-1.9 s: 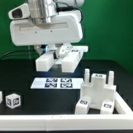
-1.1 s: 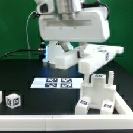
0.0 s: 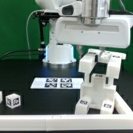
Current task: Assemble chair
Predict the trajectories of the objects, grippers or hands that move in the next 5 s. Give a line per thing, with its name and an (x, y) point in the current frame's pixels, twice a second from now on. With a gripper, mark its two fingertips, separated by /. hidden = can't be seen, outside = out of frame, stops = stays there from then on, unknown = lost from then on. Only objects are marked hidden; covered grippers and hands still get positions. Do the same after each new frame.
white chair backrest: (102, 61) (102, 65) (102, 65) (101, 65) (103, 65) (102, 65) (99, 64) (100, 65) (102, 67) (105, 67) (105, 66)
white chair seat with legs: (97, 95) (97, 96) (97, 96) (97, 96) (97, 96) (97, 96) (97, 96) (97, 96) (100, 97) (102, 98) (103, 98)
gripper: (85, 60)/(95, 61) (85, 65)/(95, 66) (85, 66)/(95, 67) (84, 65)/(94, 66) (85, 66)/(96, 66) (85, 65)/(95, 66) (81, 65)/(90, 65) (83, 67)/(92, 67) (83, 68)/(93, 68) (87, 71)/(98, 71) (86, 70)/(96, 69)

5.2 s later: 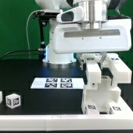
white chair backrest: (105, 66) (105, 66) (101, 65) (99, 61) (104, 63) (102, 64) (96, 66) (99, 66) stops
white chair seat with legs: (102, 98) (102, 98) (99, 98) (96, 98) stops
gripper: (86, 69)/(97, 69) (87, 70)/(97, 69) (85, 70)/(96, 70) (79, 66)/(90, 65) (84, 67)/(95, 67) (84, 68)/(94, 68) (77, 70)/(87, 70) (80, 70)/(91, 70) (79, 70)/(90, 69) (80, 70)/(91, 70) (79, 70)/(90, 70)

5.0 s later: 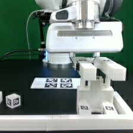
white chair backrest: (98, 66) (98, 66) (97, 65) (96, 67) (96, 72) (97, 77) (98, 81) (99, 81) stops
white chair seat with legs: (96, 98) (96, 98) (96, 98) (96, 98) (95, 98) (97, 99) (99, 99) (100, 99) stops
gripper: (79, 70)/(90, 70) (79, 70)/(89, 70) (79, 67)/(90, 67) (77, 70)/(88, 70) (78, 76)/(88, 75) (77, 78)/(88, 78) (73, 78)/(89, 78) (69, 77)/(93, 77) (76, 56)/(100, 55) (76, 57)/(100, 56) (90, 53)/(114, 51)

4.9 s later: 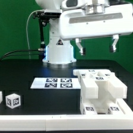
gripper: (84, 55)/(108, 53) (98, 53)/(121, 50) (104, 58)/(124, 56) (105, 64)/(126, 61) (102, 72)/(121, 70) (100, 79)/(118, 78) (98, 86)/(116, 87) (98, 90)/(117, 90) (100, 90)/(116, 90) (104, 90)/(112, 90) (103, 81)/(111, 81)

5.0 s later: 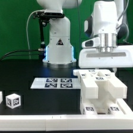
white chair backrest: (99, 81) (97, 78) (97, 75) (97, 75) (96, 75) (96, 77) (94, 79) (94, 80) stops
white chair seat with legs: (100, 99) (98, 97) (97, 95) (98, 95) (97, 95) (98, 96) (97, 97) stops
white cube chair nut: hidden hidden (66, 61) (66, 63) (67, 65) (67, 70) (64, 73) (56, 75) (45, 79) (34, 83) (30, 85)
gripper: (103, 81)/(111, 81) (83, 67)/(91, 67) (63, 61)/(71, 61) (63, 63)/(71, 63) (63, 65)/(71, 65) (65, 71)/(73, 71) (58, 73)/(67, 73) (51, 77)/(59, 78) (44, 78)/(52, 78) (29, 84)/(37, 84) (27, 85)/(34, 86)

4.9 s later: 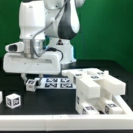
white cube chair nut: (31, 85) (27, 86) (27, 86) (27, 86) (27, 86) (27, 86) (27, 86) (27, 86) (27, 86) (26, 86) (24, 86)
gripper: (28, 85)/(35, 86) (25, 85)/(32, 86) (20, 85)/(37, 86) (19, 80)/(37, 80) (19, 81)/(37, 81) (16, 83)/(34, 82) (17, 86)/(34, 85) (22, 86)/(30, 86) (22, 86)/(30, 85) (22, 87)/(30, 85) (19, 87)/(26, 85)

